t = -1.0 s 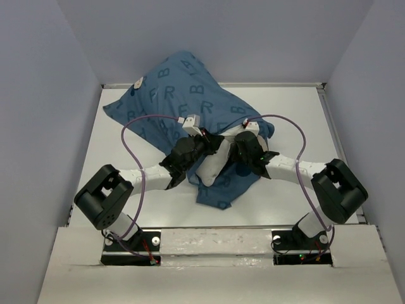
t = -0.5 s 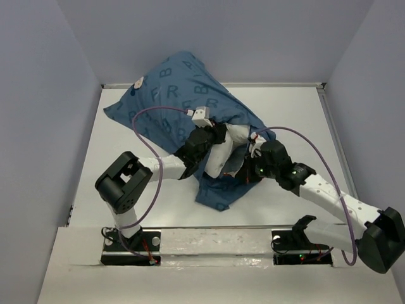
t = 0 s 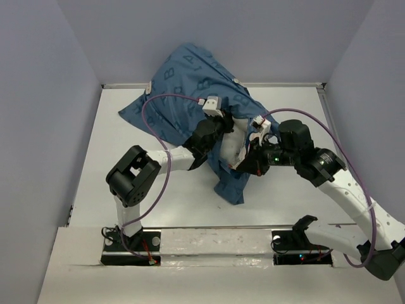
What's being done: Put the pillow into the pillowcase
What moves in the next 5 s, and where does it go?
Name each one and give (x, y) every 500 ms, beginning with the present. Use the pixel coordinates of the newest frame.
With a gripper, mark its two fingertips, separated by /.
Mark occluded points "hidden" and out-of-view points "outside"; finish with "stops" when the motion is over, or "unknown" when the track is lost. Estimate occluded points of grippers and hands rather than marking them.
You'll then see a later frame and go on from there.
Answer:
white pillow: (199, 113) (195, 118) (194, 129) (194, 128) (198, 124) (203, 118) (202, 117) (203, 116) (208, 113) hidden hidden
blue cartoon-print pillowcase: (196, 115) (195, 128) (194, 141) (194, 141) (202, 133) (211, 124) (209, 122) (209, 121) (209, 118) (184, 137) (194, 135)
robot's left gripper: (231, 111)/(232, 111) (216, 129)/(227, 132) (164, 150)/(184, 147) (164, 168)/(179, 162) (164, 151)/(171, 149) (158, 147)/(174, 139) (152, 157)/(162, 144) (146, 139)/(154, 126) (149, 122)/(149, 122) (76, 123)/(76, 123) (122, 136)/(137, 123)
robot's right gripper: (236, 169)/(236, 169) (246, 132)/(260, 131) (240, 142)/(257, 140) (250, 153)/(264, 156) (262, 125)/(262, 125) (245, 120)/(259, 121) (244, 169)/(256, 172) (247, 161)/(263, 168) (260, 149)/(260, 149) (285, 136)/(285, 136) (258, 124)/(265, 130)

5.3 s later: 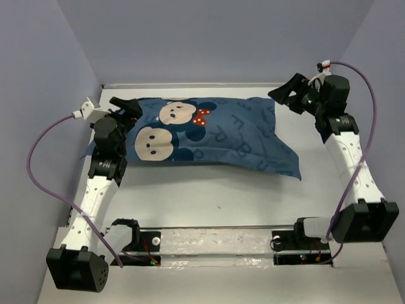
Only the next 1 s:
robot's left gripper: (121, 115)/(135, 100) (106, 121)/(121, 105) (118, 151)/(130, 135)
robot's right gripper: (268, 94)/(280, 100) (251, 128)/(259, 132) (256, 114)/(268, 120)

